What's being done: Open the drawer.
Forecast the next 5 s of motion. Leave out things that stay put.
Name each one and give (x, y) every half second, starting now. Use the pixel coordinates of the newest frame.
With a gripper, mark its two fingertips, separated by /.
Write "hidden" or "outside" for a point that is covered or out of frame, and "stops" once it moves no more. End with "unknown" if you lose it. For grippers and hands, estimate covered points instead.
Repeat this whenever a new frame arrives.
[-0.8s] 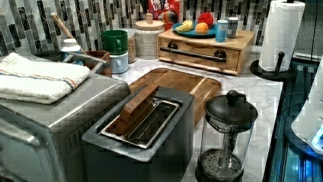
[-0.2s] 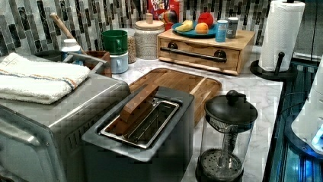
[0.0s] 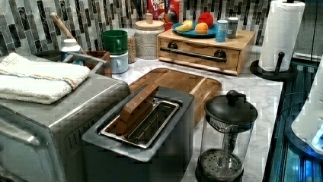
black robot gripper: (155, 11)/(167, 9) (159, 22)/(174, 20) (159, 23)/(172, 21) (173, 28)/(183, 22) (181, 34)/(190, 25) (181, 45)/(190, 36) (183, 55)/(191, 45) (186, 61)/(193, 51) (186, 71)/(194, 61) (184, 70)/(195, 61) (178, 72)/(192, 63)

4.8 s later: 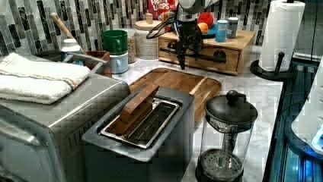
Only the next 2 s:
wooden drawer with black handle: (203, 50) (197, 55) (191, 60) (187, 65) (185, 66)
black robot gripper: (183, 69)/(196, 60) (172, 76)/(186, 67) (161, 83)/(176, 73) (157, 86)/(173, 75) (156, 86)/(173, 75)

